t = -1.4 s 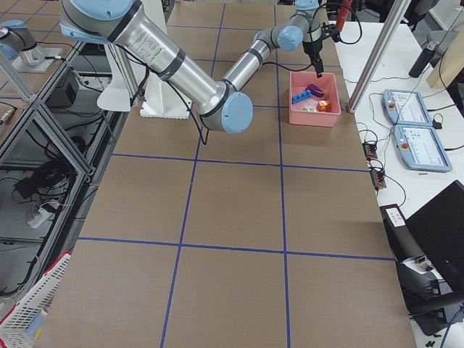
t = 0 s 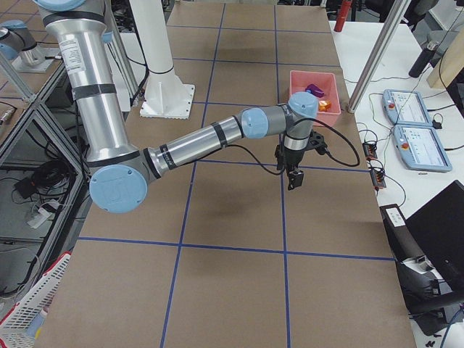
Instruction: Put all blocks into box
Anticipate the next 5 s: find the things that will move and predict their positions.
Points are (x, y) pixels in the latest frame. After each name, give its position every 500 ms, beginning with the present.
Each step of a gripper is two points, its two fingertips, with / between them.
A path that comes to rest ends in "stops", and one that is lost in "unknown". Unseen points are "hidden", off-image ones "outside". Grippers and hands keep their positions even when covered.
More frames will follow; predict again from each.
robot's left gripper: outside/(263, 1) outside outside outside stops
robot's right gripper: (280, 171)/(290, 190) (274, 189)/(283, 211) (261, 219)/(267, 243) (258, 225)/(262, 251) (259, 224)/(263, 251) (265, 215)/(267, 241) (267, 207)/(269, 232) (267, 207)/(268, 233) (267, 209)/(268, 235) stops

